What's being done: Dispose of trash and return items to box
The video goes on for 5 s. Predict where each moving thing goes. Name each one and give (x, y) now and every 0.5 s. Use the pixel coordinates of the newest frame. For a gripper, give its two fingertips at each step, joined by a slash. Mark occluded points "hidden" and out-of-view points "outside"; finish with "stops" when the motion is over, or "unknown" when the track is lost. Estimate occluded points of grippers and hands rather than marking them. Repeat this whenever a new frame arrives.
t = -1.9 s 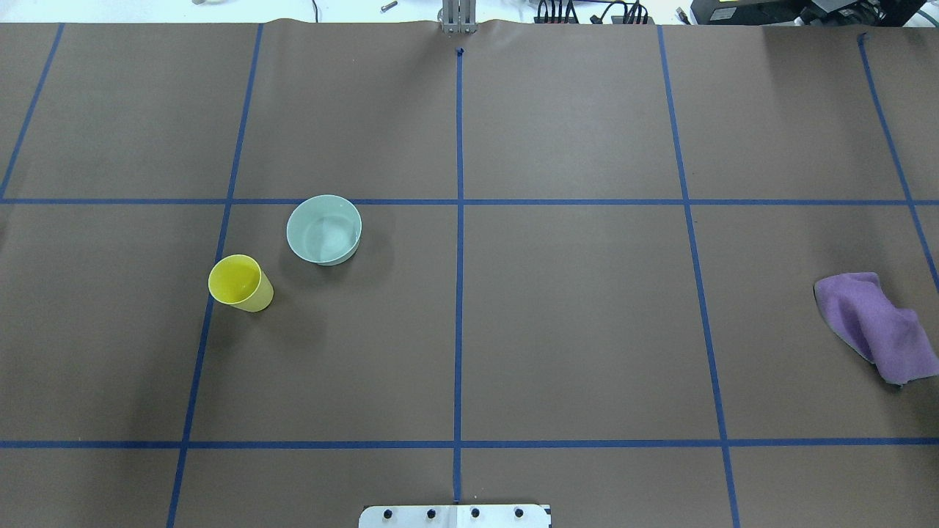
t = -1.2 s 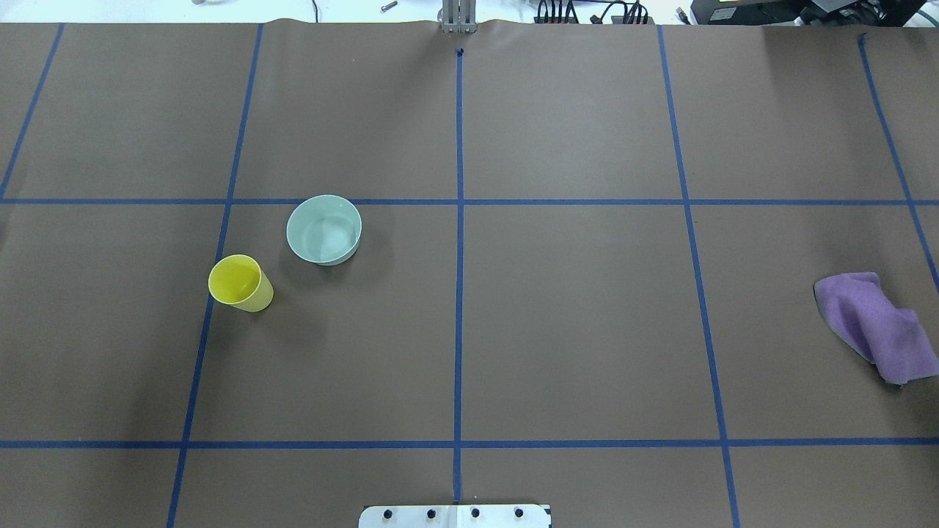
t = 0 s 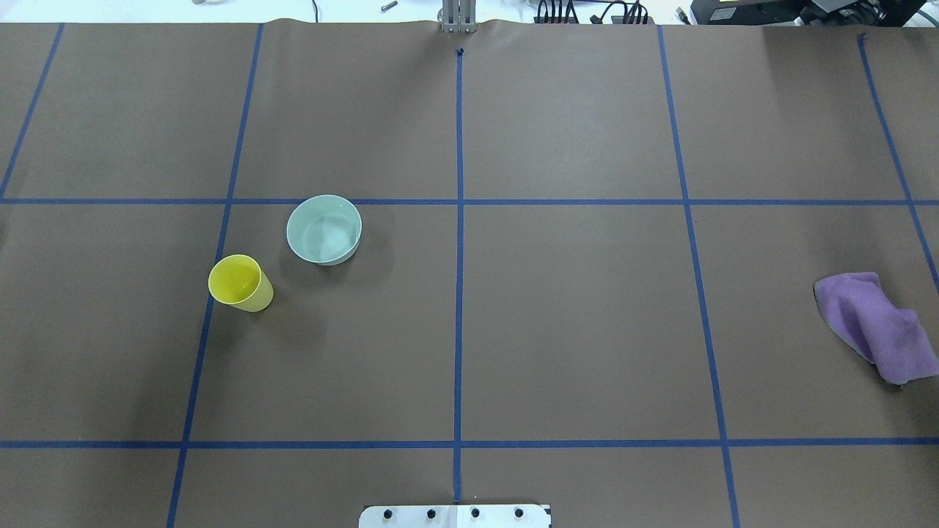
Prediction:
robot's left gripper: outside outside outside outside outside/(32, 215) (110, 267)/(170, 250) (192, 270)/(247, 251) (181, 277)/(236, 260) (180, 284)/(235, 268) (190, 294)/(239, 280) (220, 294)/(225, 292)

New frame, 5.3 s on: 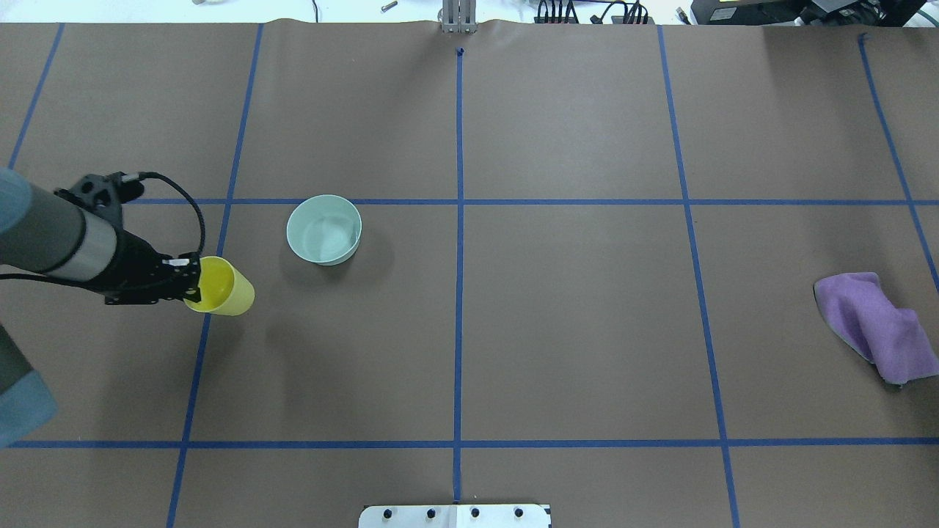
yellow cup: (219, 286) (85, 240) hidden hidden hidden hidden hidden hidden hidden hidden hidden
robot's left gripper: (196, 295)/(198, 294) (76, 257)/(78, 257) outside outside outside outside outside outside outside outside outside/(43, 107)

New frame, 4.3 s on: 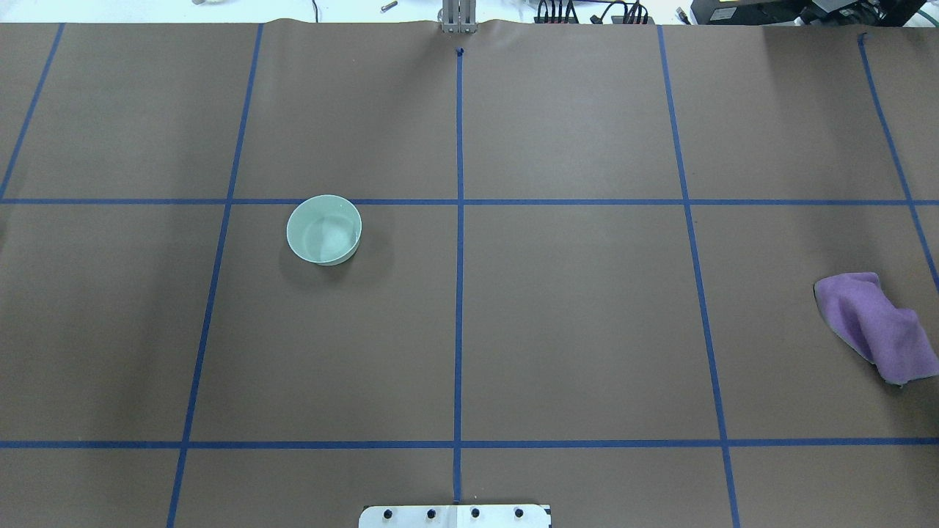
robot's left gripper: outside outside (68, 159)/(124, 128) (85, 162)/(140, 130) (84, 164)/(139, 131) (85, 165)/(140, 131) (114, 192)/(168, 162) (145, 219)/(199, 192) (168, 230)/(219, 206) (183, 234)/(232, 210) (232, 239)/(280, 213)
robot's right gripper: outside outside (931, 272)/outside (877, 304)/(919, 290) (848, 320)/(887, 303) (847, 322)/(875, 309) (872, 284)/(875, 282) outside outside outside outside

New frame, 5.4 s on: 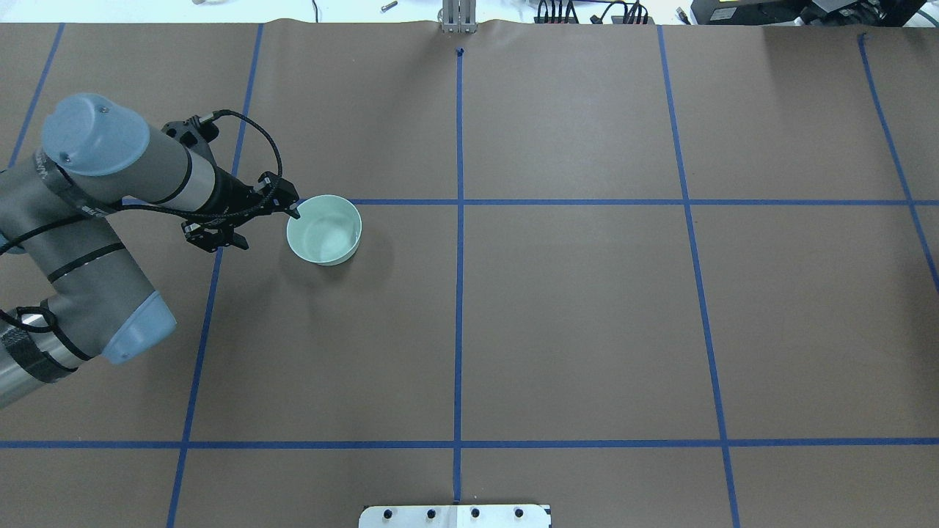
pale green bowl: (324, 230) (324, 230) (325, 230) (327, 230) (330, 229) (301, 218) (190, 194) (44, 180) hidden hidden hidden
robot's left gripper: (247, 242)/(294, 215) (245, 243)/(292, 216) (247, 246)/(294, 220) (266, 259)/(312, 237) (294, 254)/(309, 246) (287, 239)/(288, 238) (160, 216)/(161, 215) outside outside outside outside

